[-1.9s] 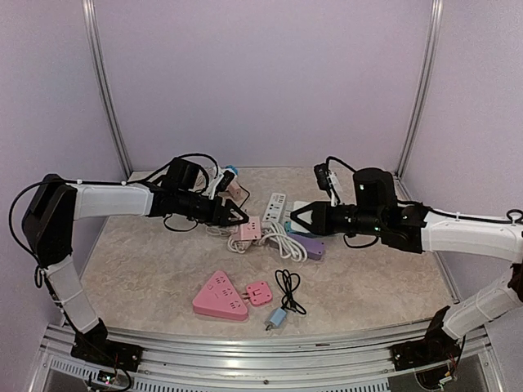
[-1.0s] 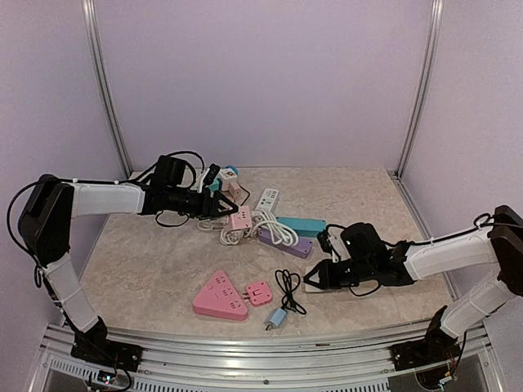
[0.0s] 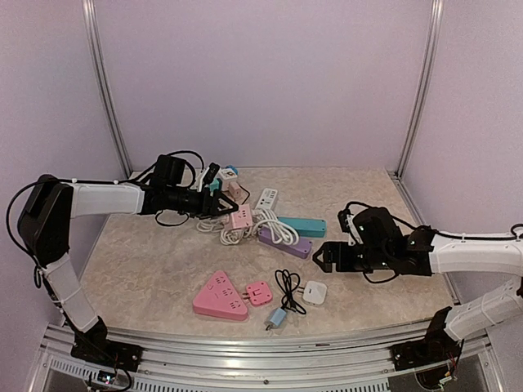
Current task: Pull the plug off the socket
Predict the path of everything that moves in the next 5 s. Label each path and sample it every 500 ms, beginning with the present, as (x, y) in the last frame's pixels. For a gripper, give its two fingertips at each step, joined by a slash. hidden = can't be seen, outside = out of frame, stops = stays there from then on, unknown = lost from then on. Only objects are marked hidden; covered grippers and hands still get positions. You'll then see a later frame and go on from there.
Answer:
pink cube socket: (241, 216) (242, 216) (242, 215) (243, 215) (248, 214) (255, 213) (262, 216) (271, 220) (275, 223) stops
white plug with coiled cord: (225, 231) (225, 232) (225, 232) (226, 233) (228, 233) (230, 233) (237, 237) (247, 243) (253, 247) stops
purple power strip: (285, 243) (287, 243) (288, 243) (289, 243) (290, 244) (291, 244) (297, 243) (307, 241) (313, 241) stops
thick white cord bundle: (277, 229) (279, 229) (280, 230) (282, 230) (288, 231) (294, 231) (304, 230) (317, 229) (325, 229) stops
robot's left gripper: (227, 210)/(237, 207) (230, 209)/(238, 204) (231, 210)/(239, 205) (232, 210)/(240, 205) (232, 209)/(240, 204) (232, 209)/(241, 205) (222, 173)/(235, 183) (242, 201)/(251, 220) (250, 220)/(255, 234) (252, 227)/(256, 237) (252, 229)/(255, 235)
robot's right gripper: (313, 258)/(339, 259) (252, 213)/(283, 208) (233, 222)/(261, 216) (235, 225)/(259, 220) (235, 225)/(257, 220) (237, 224)/(257, 220) (265, 226)/(285, 221) (273, 230)/(292, 224) (270, 233)/(289, 227) stops

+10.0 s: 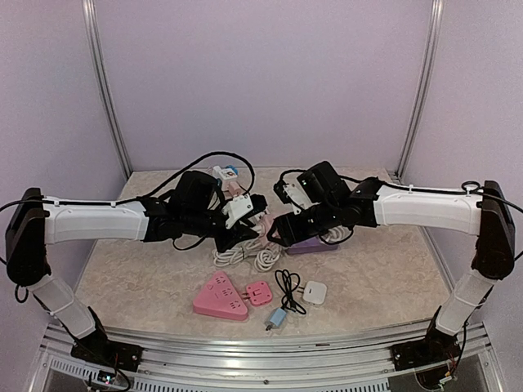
pink cube socket: (272, 229) (273, 228) (275, 227) (277, 227) (278, 229) (278, 228) (282, 224) (295, 218) (297, 217) (297, 217) (282, 214)
white plug with coiled cord: (251, 254) (251, 254) (252, 254) (253, 255) (254, 256) (254, 255) (257, 254) (266, 250) (267, 249) (266, 249) (260, 248)
purple power strip: (311, 243) (312, 243) (312, 243) (312, 244) (313, 244) (313, 244) (315, 243) (323, 241) stops
thick white cord bundle: (326, 231) (327, 230) (328, 229) (329, 229) (332, 230) (333, 230) (337, 229) (346, 229) (348, 229) (348, 229) hidden
robot's left gripper: (254, 229)/(256, 235) (257, 230)/(259, 237) (255, 230)/(258, 236) (255, 228)/(257, 234) (258, 230)/(260, 236) (256, 230)/(259, 236) (251, 225)/(254, 230) (250, 216)/(253, 220) (252, 223)/(257, 229) (250, 219)/(259, 231) (238, 182)/(248, 180)
robot's right gripper: (270, 236)/(287, 231) (272, 237)/(290, 233) (272, 236)/(289, 232) (272, 235)/(290, 229) (275, 237)/(292, 232) (275, 236)/(293, 232) (281, 231)/(299, 228) (296, 225)/(316, 222) (295, 224)/(315, 222) (295, 225)/(313, 222) (278, 226)/(296, 217)

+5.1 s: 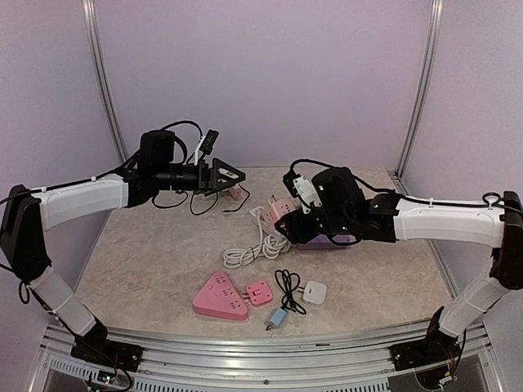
pink cube socket: (279, 213) (268, 211) (262, 209) (254, 209) (249, 209) stops
white plug with coiled cord: (259, 248) (256, 246) (253, 246) (248, 246) (247, 245) stops
purple power strip: (324, 240) (320, 240) (316, 240) (311, 240) (309, 239) hidden hidden hidden hidden hidden hidden
robot's left gripper: (236, 183)/(245, 178) (246, 207)/(255, 198) (248, 218)/(259, 209) (249, 217)/(256, 211) (244, 217)/(251, 209) stops
robot's right gripper: (276, 226)/(294, 217) (263, 223)/(282, 212) (256, 222)/(274, 211) (249, 223)/(267, 211) (246, 216)/(271, 201) (251, 234)/(265, 224) (252, 235)/(264, 228) (248, 231)/(255, 227) (248, 233)/(255, 229) (250, 232)/(255, 229) (253, 235)/(258, 231)

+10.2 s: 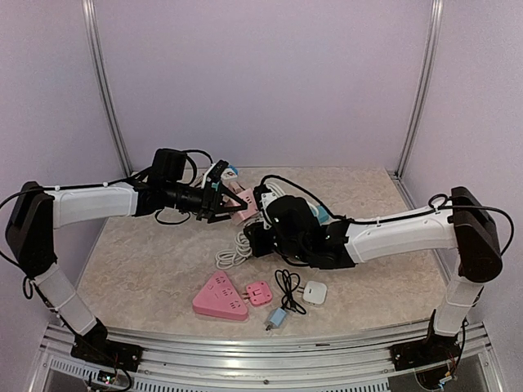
pink cube socket: (244, 206) (243, 205) (237, 201) (232, 197) (232, 197) (231, 195) (231, 195) (231, 197) (232, 208) (227, 217) (222, 213)
white plug with coiled cord: (240, 247) (240, 247) (243, 248) (247, 251) (249, 256) (249, 258) stops
thick white cord bundle: (288, 201) (288, 200) (281, 195) (274, 190) (273, 189) (272, 187) (270, 187) (271, 193) (277, 214) (276, 231) (270, 226)
robot's left gripper: (238, 213)/(245, 205) (237, 212)/(244, 205) (228, 205)/(235, 199) (226, 204)/(234, 198) (225, 202)/(233, 196) (225, 201)/(232, 195) (224, 200)/(232, 194) (224, 199)/(232, 195) (222, 210)/(229, 214) (219, 213)/(231, 229) (216, 212)/(228, 231)
robot's right gripper: (247, 230)/(253, 229) (246, 230)/(252, 229) (255, 235)/(261, 232) (256, 234)/(262, 231) (262, 252)/(267, 249) (259, 254)/(271, 248) (265, 247)/(287, 236) (283, 207)/(305, 196) (257, 197)/(269, 191) (251, 204)/(259, 203) (243, 211)/(251, 211)

